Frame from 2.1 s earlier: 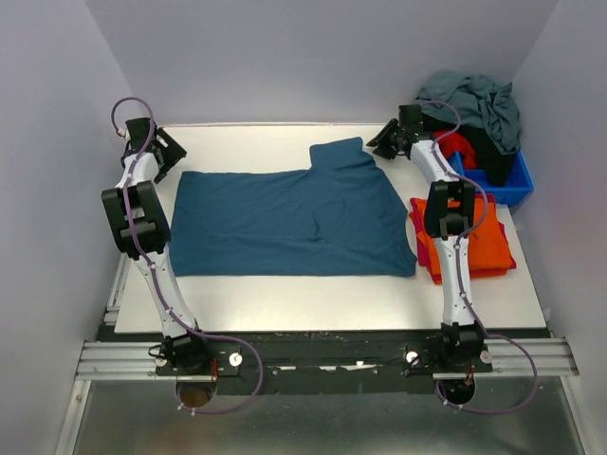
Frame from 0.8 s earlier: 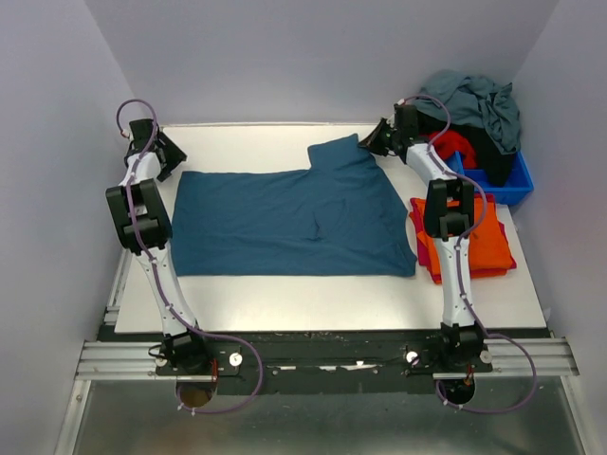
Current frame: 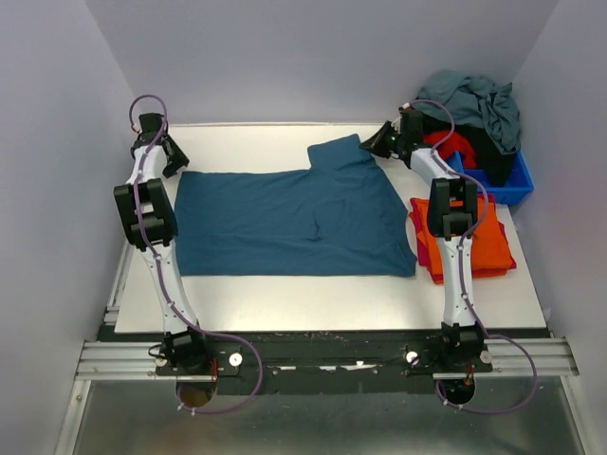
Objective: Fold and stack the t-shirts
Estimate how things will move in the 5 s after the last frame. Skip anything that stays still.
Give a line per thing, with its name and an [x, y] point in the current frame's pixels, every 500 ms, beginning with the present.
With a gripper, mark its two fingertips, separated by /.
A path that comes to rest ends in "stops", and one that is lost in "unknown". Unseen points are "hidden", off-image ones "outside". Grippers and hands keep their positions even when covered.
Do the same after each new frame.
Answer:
teal blue t-shirt: [298, 217] [298, 217] [298, 217] [298, 217] [298, 217] [297, 218] [295, 220] [293, 225] [292, 230] [291, 234] [291, 237]
robot's left gripper: [175, 173]/[185, 166] [180, 174]/[187, 169] [189, 170]/[189, 170] [185, 175]/[185, 175] [180, 162]/[180, 162] [181, 170]/[181, 170] [177, 175]/[177, 175] [171, 183]/[171, 183] [169, 189]/[169, 189] [168, 196]/[168, 196] [166, 205]/[166, 205]
robot's right gripper: [359, 148]/[359, 148] [359, 147]/[359, 147] [360, 144]/[360, 144] [361, 142]/[361, 142] [361, 135]/[361, 135] [364, 141]/[364, 141] [368, 151]/[368, 151] [372, 161]/[372, 161] [375, 175]/[375, 175] [377, 196]/[377, 196] [379, 213]/[379, 213]

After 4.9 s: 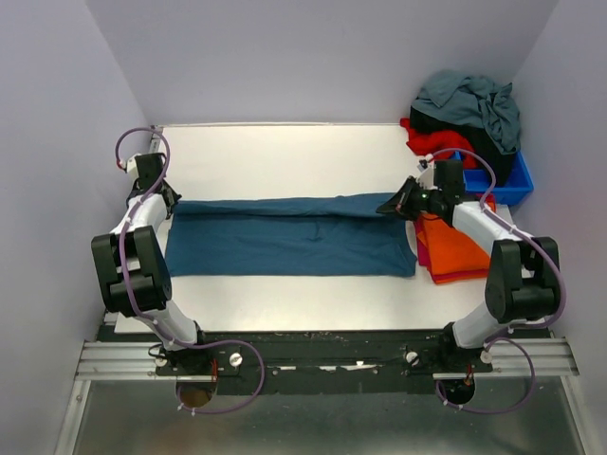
robot's left gripper: [167, 203]/[167, 203] [167, 216]/[167, 216] [151, 215]/[167, 201] [197, 199]/[202, 195] [218, 210]/[218, 210] [293, 199]/[293, 199] [325, 196]/[325, 196] [328, 205]/[328, 205] stops
robot's right gripper: [379, 210]/[379, 210] [381, 230]/[381, 230] [382, 217]/[394, 225] [358, 205]/[366, 208] [352, 203]/[355, 204] [353, 202]/[353, 202] [350, 209]/[350, 209] [348, 209]/[348, 209] [344, 223]/[344, 223] [345, 234]/[348, 234] [350, 217]/[363, 219]

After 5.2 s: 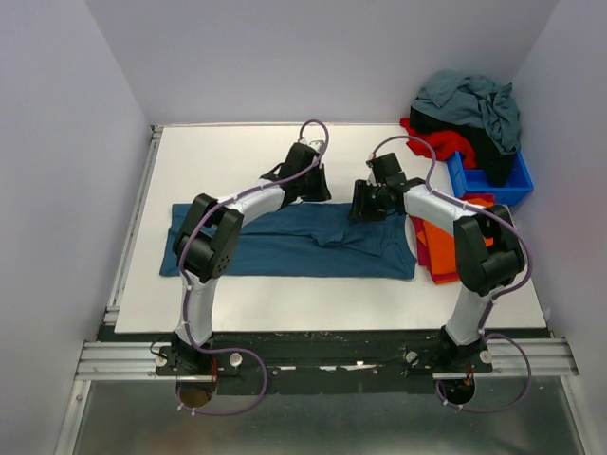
robot's left gripper: [331, 197]/[331, 197] [353, 209]/[353, 209] [351, 212]/[351, 212] [351, 212]/[351, 212] [351, 212]/[351, 212] [351, 210]/[351, 210] [343, 192]/[354, 192] [312, 248]/[321, 247] [321, 253]/[328, 252] [319, 258]/[327, 257] [323, 259]/[329, 258]
robot's right gripper: [349, 218]/[362, 219] [347, 226]/[357, 227] [351, 249]/[356, 250] [366, 229]/[370, 230] [361, 263]/[365, 264] [363, 241]/[365, 242] [370, 242]/[370, 242] [374, 236]/[374, 236] stops

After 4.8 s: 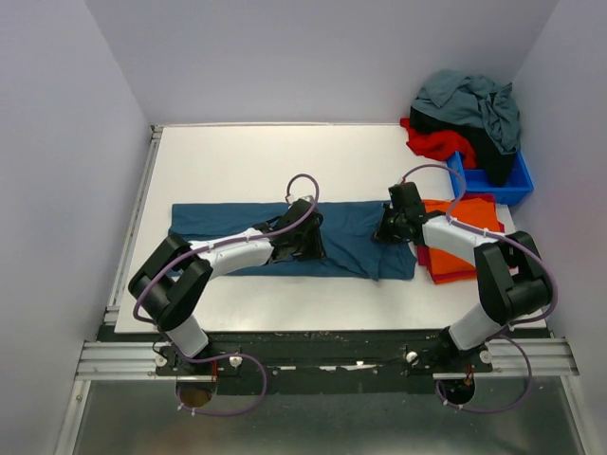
robot's left gripper: [320, 257]/[326, 256] [321, 262]/[330, 261] [327, 262]/[327, 262] [323, 260]/[325, 260] [330, 264]/[337, 264] [323, 259]/[333, 259] [332, 261]/[334, 262] [325, 260]/[325, 260] [316, 257]/[316, 257] [305, 260]/[319, 263] [287, 232]/[287, 232]

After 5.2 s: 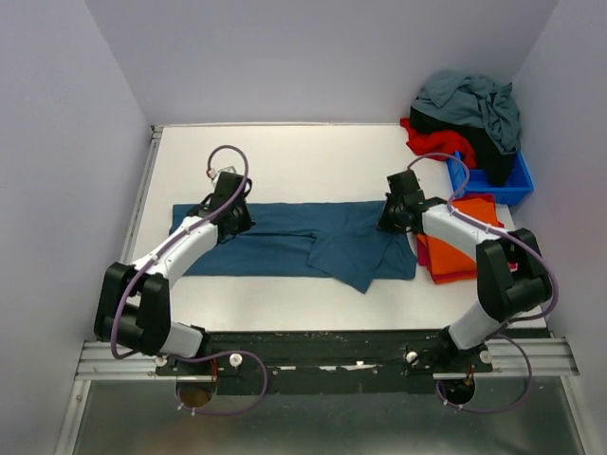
teal blue t-shirt: [290, 241] [291, 237] [299, 235] [307, 235] [314, 236] [322, 244] [324, 247] [324, 247] [323, 247] [321, 245] [318, 239]
robot's left gripper: [247, 224]/[247, 224] [216, 218]/[216, 218] [220, 213]/[220, 213] [253, 235]/[253, 235] [290, 268]/[290, 268] [322, 288]/[322, 288] [309, 270]/[309, 270] [286, 214]/[286, 214] [296, 208]/[296, 208] [293, 209]/[293, 209] [289, 195]/[289, 195]
robot's right gripper: [380, 228]/[380, 228] [378, 227]/[378, 227] [373, 204]/[373, 204] [367, 186]/[367, 186] [354, 181]/[354, 181] [325, 180]/[325, 180] [311, 172]/[311, 172] [336, 177]/[336, 177] [351, 210]/[351, 210] [351, 204]/[351, 204] [342, 189]/[342, 189]

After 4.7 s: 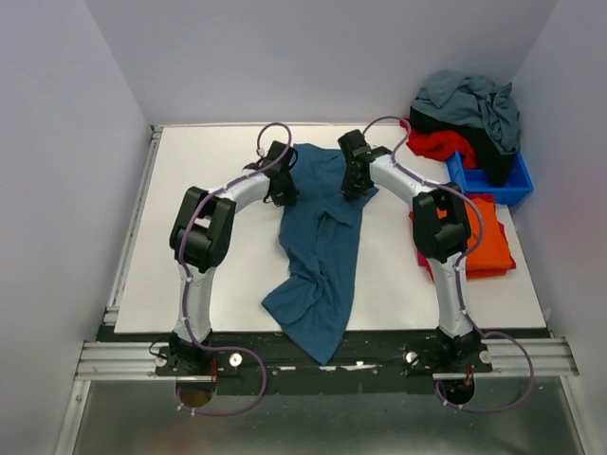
teal blue t-shirt: [320, 244] [316, 236] [313, 225] stops
robot's left gripper: [293, 202]/[293, 202] [287, 191]/[287, 191] [284, 178]/[284, 178] [277, 172]/[285, 168] [270, 244]/[283, 240] [265, 291]/[277, 286] [267, 305]/[280, 300] [269, 310]/[277, 306] [278, 316]/[278, 316] [277, 316]/[277, 316] [275, 322]/[278, 321]
robot's right gripper: [348, 199]/[348, 199] [339, 185]/[339, 185] [337, 166]/[337, 166] [345, 158]/[348, 159] [353, 262]/[361, 264] [354, 307]/[364, 308] [350, 319]/[353, 320] [356, 322]/[356, 322] [355, 322]/[355, 322] [361, 321]/[361, 321] [361, 322]/[361, 322]

